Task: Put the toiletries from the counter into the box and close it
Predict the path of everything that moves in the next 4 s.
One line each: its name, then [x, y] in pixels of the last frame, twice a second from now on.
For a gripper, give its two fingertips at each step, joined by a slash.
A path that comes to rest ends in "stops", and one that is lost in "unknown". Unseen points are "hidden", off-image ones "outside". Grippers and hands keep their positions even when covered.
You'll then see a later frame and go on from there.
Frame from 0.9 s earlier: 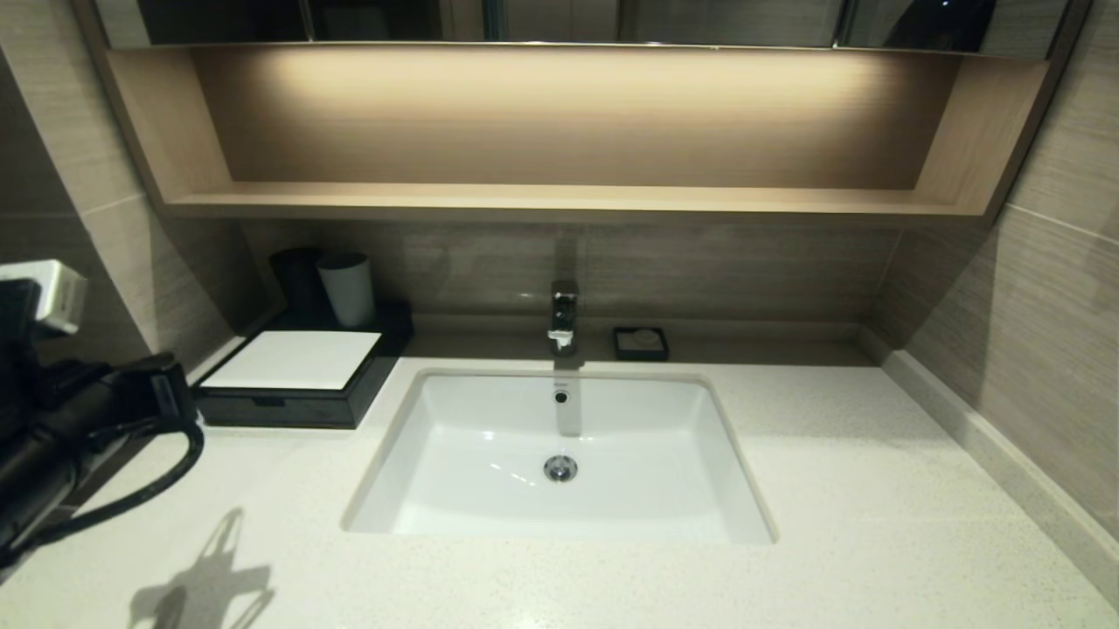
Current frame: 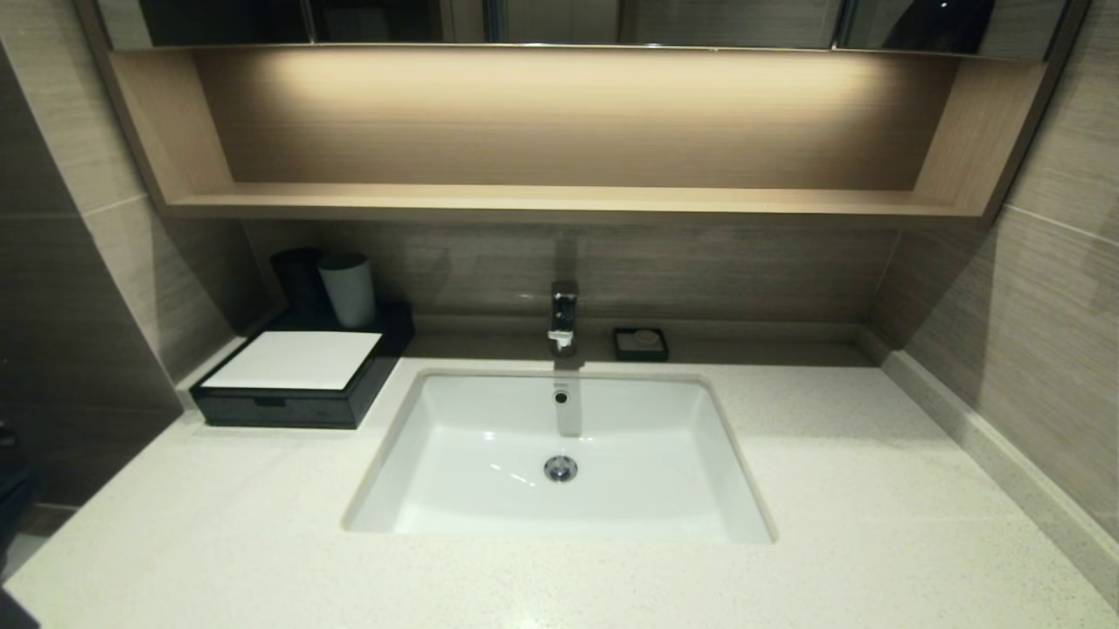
robot's left gripper: [34, 476]/[39, 476] outside outside outside outside outside outside stops

